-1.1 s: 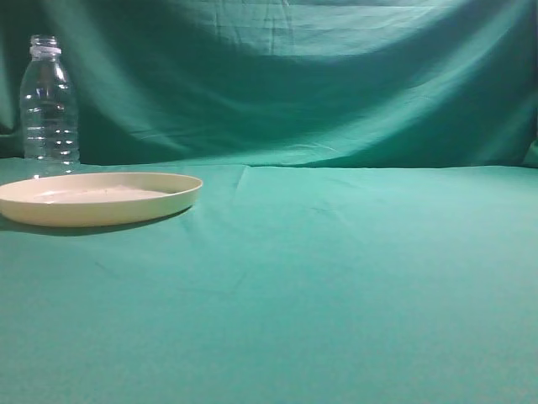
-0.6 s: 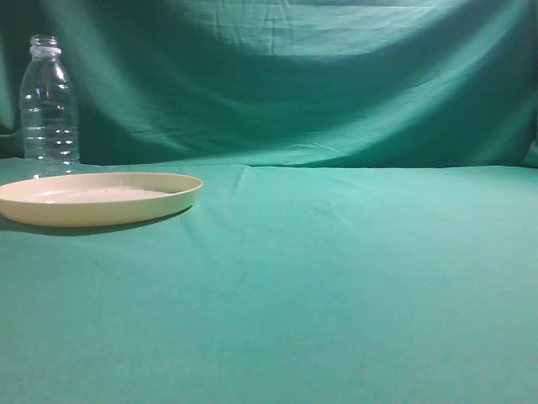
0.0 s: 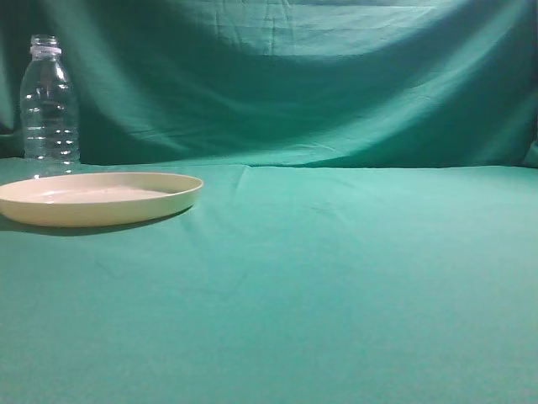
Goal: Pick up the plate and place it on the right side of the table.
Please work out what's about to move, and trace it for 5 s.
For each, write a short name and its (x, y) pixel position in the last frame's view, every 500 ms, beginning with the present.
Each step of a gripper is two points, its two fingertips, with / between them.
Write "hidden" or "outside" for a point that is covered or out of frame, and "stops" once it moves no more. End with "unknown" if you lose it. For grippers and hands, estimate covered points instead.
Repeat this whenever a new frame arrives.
cream round plate: (98, 199) (98, 199) (98, 199) (98, 199) (98, 199) (115, 188) (160, 158) (205, 128) (422, 81) (503, 172) (507, 209)
black robot gripper: outside outside outside (311, 61)/(328, 65) (188, 145)/(224, 145) (175, 173)/(231, 171) (221, 129)/(254, 126) (267, 85)/(276, 81) (483, 40)/(491, 37) outside outside

